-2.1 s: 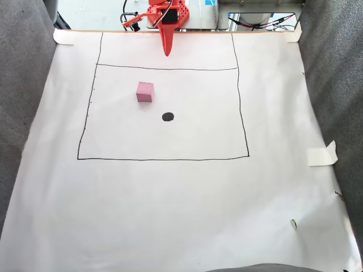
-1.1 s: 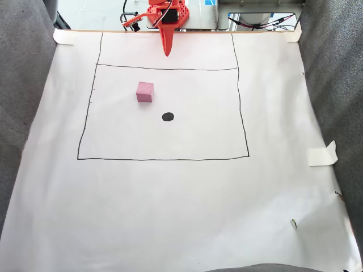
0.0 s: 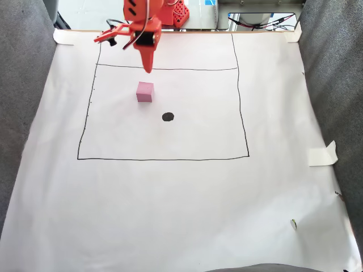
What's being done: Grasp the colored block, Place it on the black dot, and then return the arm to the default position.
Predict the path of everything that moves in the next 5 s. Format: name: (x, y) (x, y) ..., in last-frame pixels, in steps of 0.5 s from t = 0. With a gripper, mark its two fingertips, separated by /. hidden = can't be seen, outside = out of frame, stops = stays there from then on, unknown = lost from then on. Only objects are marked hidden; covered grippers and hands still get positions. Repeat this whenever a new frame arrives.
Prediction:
gripper: (149, 74)/(149, 74) (148, 82)/(148, 82) (143, 82)/(143, 82) (143, 83)/(137, 95) (143, 78)/(136, 100) (144, 79)/(138, 101) (148, 81)/(143, 100) (146, 82)/(141, 97) (146, 84)/(143, 94) (146, 87)/(144, 93) (152, 82)/(150, 87)

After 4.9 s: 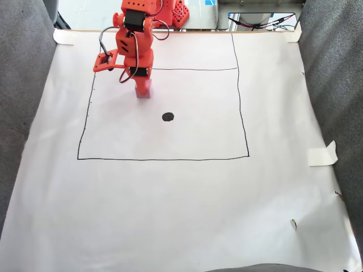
pink cube: (143, 88) (157, 90) (168, 98) (170, 108) (169, 111) (165, 112) stops
gripper: (148, 85)/(146, 91) (161, 84)/(160, 90) (175, 100)/(174, 106) (173, 107)/(170, 112) (171, 110)/(168, 115) (168, 110)/(165, 115) (167, 111)/(165, 116) (168, 110)/(164, 120) (171, 103)/(162, 125) (176, 67)/(171, 75) (182, 46)/(182, 46)

